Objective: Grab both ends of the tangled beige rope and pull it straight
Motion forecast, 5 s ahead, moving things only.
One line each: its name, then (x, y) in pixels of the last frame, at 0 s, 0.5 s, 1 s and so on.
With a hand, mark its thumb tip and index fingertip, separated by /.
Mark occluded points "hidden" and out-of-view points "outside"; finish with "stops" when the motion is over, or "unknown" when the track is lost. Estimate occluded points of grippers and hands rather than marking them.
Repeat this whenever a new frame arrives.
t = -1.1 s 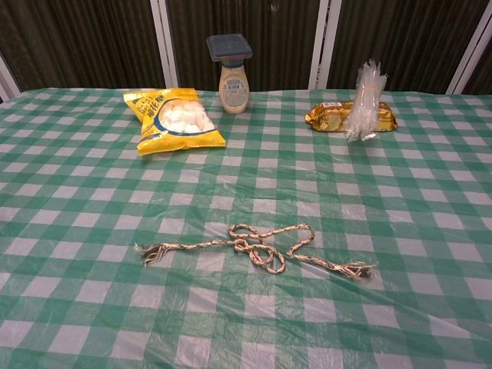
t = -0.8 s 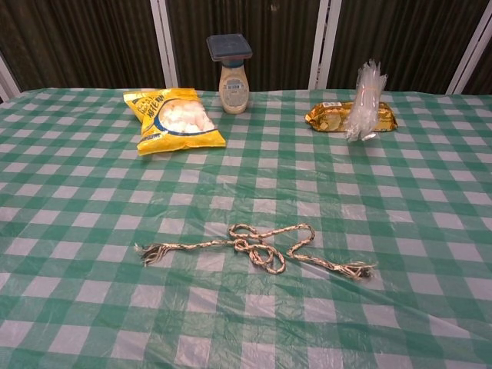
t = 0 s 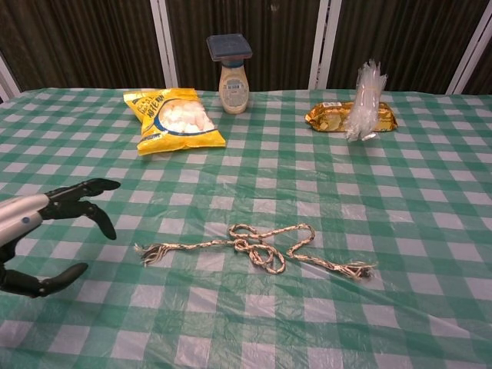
beige rope: (258, 250) (258, 250) (258, 250) (258, 250) (255, 250) (250, 249) (245, 248) (242, 247) (240, 246) (241, 221) (268, 201)
left robot hand: (85, 266)/(113, 238) (139, 264)/(155, 246) (158, 258)/(172, 239) (157, 252)/(163, 245) (149, 244)/(153, 240) (137, 236)/(141, 233) (130, 231)/(133, 228) (127, 231)/(130, 228) (123, 227)/(127, 224) (102, 179)/(105, 176) (65, 155)/(68, 151)
right robot hand: outside outside outside outside (490, 265)/(460, 168) (399, 275)/(369, 237) (356, 264)/(344, 252) (357, 275)/(348, 266) (356, 271)/(351, 264) (406, 202)/(403, 197) (490, 168)/(490, 161)

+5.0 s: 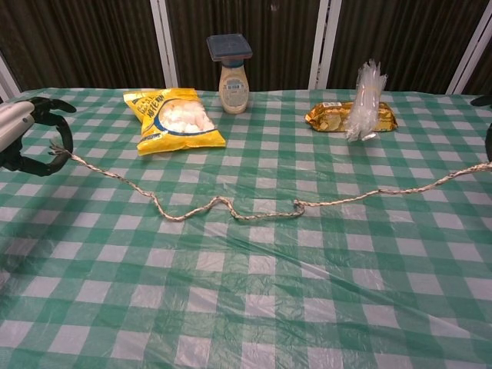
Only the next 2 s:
beige rope: (268, 201) (273, 187) (275, 184) (277, 211) (277, 211)
left robot hand: (65, 155)/(68, 151) (40, 156)/(43, 152) (38, 172)/(41, 168) (50, 193)/(53, 189) (46, 188)/(55, 138)

